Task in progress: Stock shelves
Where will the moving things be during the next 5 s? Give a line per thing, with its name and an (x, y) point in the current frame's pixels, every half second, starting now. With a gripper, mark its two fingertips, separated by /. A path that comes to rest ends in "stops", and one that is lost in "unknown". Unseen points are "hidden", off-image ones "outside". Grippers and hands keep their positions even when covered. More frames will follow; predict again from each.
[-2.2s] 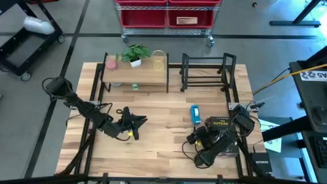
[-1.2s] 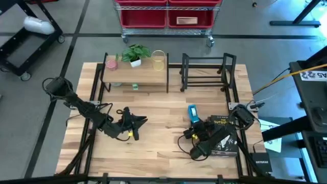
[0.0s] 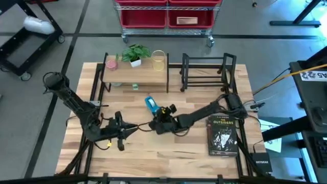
blue tape dispenser: (152, 105) (148, 94) (148, 86) hidden hidden hidden (155, 85) stops
black Outsiders book: (223, 135) (223, 135) (223, 135) (223, 135) (223, 135) (223, 135) (223, 135) (223, 135) (223, 135) (212, 137) (196, 137)
left gripper: (138, 128)/(137, 125) (138, 128)/(137, 125) (138, 128)/(137, 125) (138, 128)/(137, 125) (138, 128)/(137, 125) (138, 128)/(137, 125) (138, 127)/(137, 124) (139, 126)/(138, 123) (147, 126)/(146, 123) (160, 128)/(159, 125) (165, 130)/(164, 127)
right gripper: (154, 112)/(159, 109) (148, 101)/(153, 98) (148, 92)/(153, 90) (150, 89)/(156, 88) (151, 88)/(158, 86) (152, 94)/(160, 90) (161, 111)/(168, 105) (189, 137)/(196, 131) (219, 141)/(225, 139) (218, 138)/(222, 136) (201, 136)/(204, 134)

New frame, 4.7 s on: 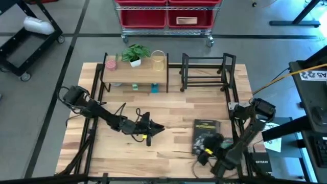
black Outsiders book: (205, 137) (190, 136) (183, 135) (183, 135) (183, 135) (183, 136) (182, 138) (186, 140) (185, 146) (182, 151) (180, 151)
pink landscape book: (211, 139) (204, 139) (201, 139) (201, 139) (201, 139) (200, 137) (199, 136) (197, 136) (192, 139) (189, 140) (189, 140)
left gripper: (165, 129)/(164, 126) (165, 131)/(164, 128) (165, 131)/(164, 129) (169, 128)/(169, 126) (180, 121)/(181, 118) (180, 122)/(181, 120) (178, 126)/(179, 124) (171, 136)/(173, 133) (169, 145)/(171, 138) (169, 149)/(174, 138) (169, 148)/(175, 138)
right gripper: (212, 138)/(215, 136) (194, 134)/(197, 133) (192, 132)/(195, 130) (194, 137)/(199, 135) (184, 153)/(193, 151) (182, 150)/(191, 147) (181, 148)/(189, 145) (189, 152)/(195, 149) (192, 158)/(196, 156) (187, 160)/(192, 157) (185, 159)/(190, 156)

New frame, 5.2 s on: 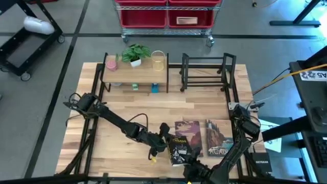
black Outsiders book: (180, 150) (178, 143) (177, 125) (179, 124) (182, 134) (187, 141) (186, 139) (184, 135) (182, 130) (186, 128) (192, 109)
left gripper: (170, 146)/(175, 137) (169, 137)/(170, 133) (167, 125)/(166, 122) (168, 124)/(166, 120) (165, 130)/(164, 126) (168, 141)/(169, 135) (171, 138)/(170, 134) (168, 135)/(166, 132) (167, 133)/(165, 130) (168, 130)/(167, 125) (161, 131)/(159, 126)
right gripper: (185, 159)/(190, 156) (180, 153)/(190, 151) (175, 150)/(188, 145) (172, 136)/(182, 132) (183, 144)/(189, 141) (193, 153)/(197, 151) (191, 152)/(197, 149) (183, 145)/(192, 142) (174, 130)/(182, 128) (181, 130)/(186, 128) (194, 115)/(199, 113)

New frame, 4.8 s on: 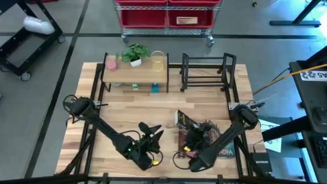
black Outsiders book: (191, 125) (194, 86) (206, 55) (206, 55) (190, 56) (201, 52) (195, 60) (189, 61) (186, 61) (182, 62) (180, 64)
black metal book rack: (208, 73) (208, 73) (208, 73) (208, 73) (208, 73) (208, 73) (208, 73) (206, 72) (204, 72) (202, 73) (198, 74)
left gripper: (164, 130)/(161, 125) (157, 132)/(154, 126) stops
right gripper: (190, 127)/(195, 125) (200, 96)/(205, 94) (203, 67)/(207, 67) (203, 67)/(208, 67) (190, 63)/(194, 62) (197, 55)/(202, 54) (192, 61)/(196, 59) (185, 61)/(190, 60) (183, 62)/(188, 60) (180, 64)/(184, 62) (178, 65)/(183, 63)

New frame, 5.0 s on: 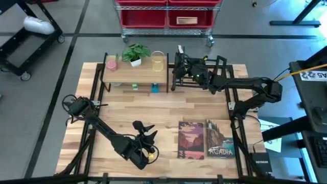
right gripper: (178, 65)/(183, 63) (182, 81)/(184, 76) (181, 82)/(182, 78) (182, 77)/(183, 72) (183, 73)/(183, 67) (182, 73)/(183, 68) (181, 73)/(182, 68) (182, 73)/(183, 69) (186, 74)/(188, 71) (190, 75)/(193, 73) (193, 75)/(197, 74)

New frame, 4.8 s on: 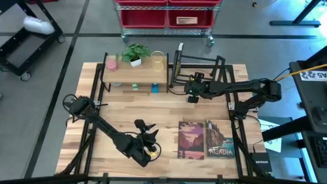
pink landscape book: (191, 140) (191, 140) (191, 140) (191, 140) (191, 140) (191, 140) (188, 142) (173, 145) (166, 144) (169, 141) (166, 143)
left gripper: (159, 129)/(156, 124) (159, 129)/(156, 124) (159, 129)/(156, 124) (159, 129)/(156, 124) (159, 129)/(156, 124) (159, 130)/(156, 124) (158, 132)/(156, 126) (155, 134)/(154, 128) stops
right gripper: (193, 75)/(196, 75) (194, 75)/(198, 74) (196, 74)/(200, 74) (197, 74)/(201, 73) (198, 77)/(202, 76) (202, 93)/(206, 92) (195, 122)/(198, 121) (181, 135)/(184, 134) (176, 139)/(179, 136) (179, 140)/(182, 137) (176, 145)/(180, 142)

